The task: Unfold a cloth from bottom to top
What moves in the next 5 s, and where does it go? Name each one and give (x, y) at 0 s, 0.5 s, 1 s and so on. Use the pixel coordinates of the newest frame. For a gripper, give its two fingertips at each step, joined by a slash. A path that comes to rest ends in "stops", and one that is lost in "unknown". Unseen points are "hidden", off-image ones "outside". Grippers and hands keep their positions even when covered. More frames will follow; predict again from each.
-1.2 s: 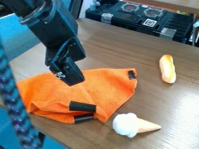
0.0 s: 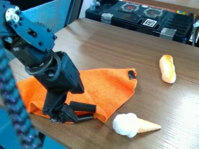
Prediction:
orange cloth with black tabs: (76, 93) (76, 93) (76, 93) (76, 93) (75, 93) (76, 89) (77, 84) (78, 83) (78, 81) (78, 79) (77, 76)
red toy strawberry: hidden hidden hidden hidden (66, 97) (67, 90) (68, 88) (68, 88) (68, 88) (68, 88) (68, 85)
black robot gripper: (76, 120)/(78, 100) (85, 126)/(86, 105) (86, 118)/(86, 108) (87, 98)/(86, 91) (91, 78)/(89, 74) (88, 62)/(86, 59) (86, 47)/(82, 45) (81, 44)/(78, 42) (77, 41)/(74, 39) (73, 37)/(69, 36) (67, 32)/(61, 30)

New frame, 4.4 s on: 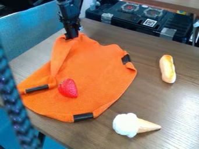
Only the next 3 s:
orange cloth with black tabs: (79, 79) (77, 77) (75, 74) stops
red toy strawberry: (68, 88) (68, 86) (68, 83) stops
black robot gripper: (74, 38)/(70, 37) (68, 33)/(63, 31) (63, 29)/(55, 26) (65, 35)/(57, 31) (66, 32)/(58, 28) (66, 59)/(62, 54) (58, 78)/(56, 73)

